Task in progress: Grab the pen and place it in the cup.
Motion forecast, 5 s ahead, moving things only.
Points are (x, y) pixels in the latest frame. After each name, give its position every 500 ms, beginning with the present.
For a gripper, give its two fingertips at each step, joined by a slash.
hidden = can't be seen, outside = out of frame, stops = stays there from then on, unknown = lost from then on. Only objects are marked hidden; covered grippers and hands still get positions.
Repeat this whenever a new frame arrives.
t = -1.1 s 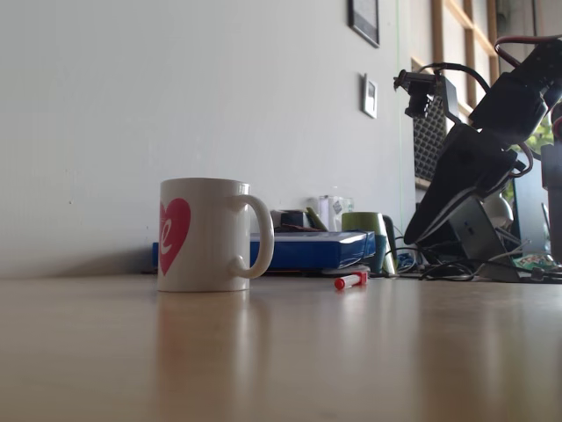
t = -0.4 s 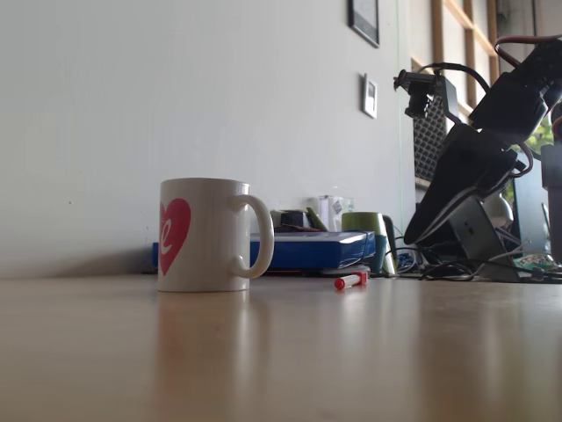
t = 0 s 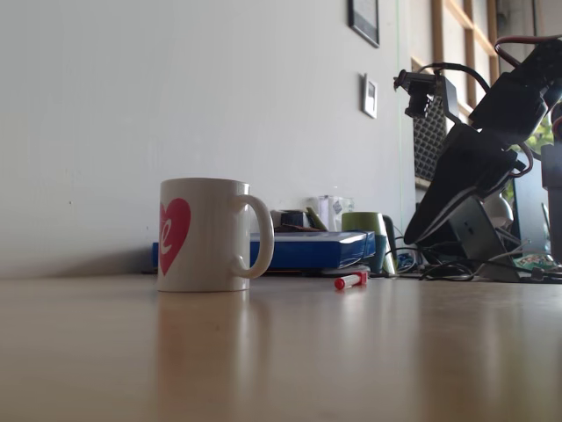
red and white marker pen: (351, 280) (351, 280) (351, 280) (351, 280) (351, 280) (351, 280) (351, 280) (350, 280) (349, 280) (357, 280) (368, 261)
gripper: (404, 238)/(404, 238) (411, 248)/(411, 248) (401, 221)/(400, 220) (409, 204)/(400, 201) (373, 214)/(364, 211) (367, 250)/(351, 247) (356, 280)/(340, 278) (355, 291)/(341, 287) (354, 291)/(340, 287) (366, 296)/(348, 293) (368, 294)/(364, 293)

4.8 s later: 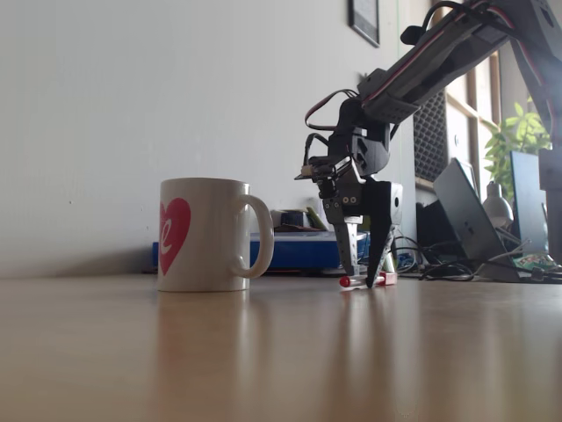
red and white marker pen: (369, 280) (366, 231) (359, 140) (282, 115) (224, 104) (209, 99) (199, 140) (207, 157) (205, 204) (204, 231) (204, 231)
gripper: (368, 294)/(364, 293) (361, 244)/(358, 243) (347, 128)/(345, 126) (249, 43)/(250, 43) (212, 93)/(214, 94) (198, 87)/(201, 88) (188, 127)/(191, 127) (195, 146)/(198, 146) (196, 148)/(205, 149) stops

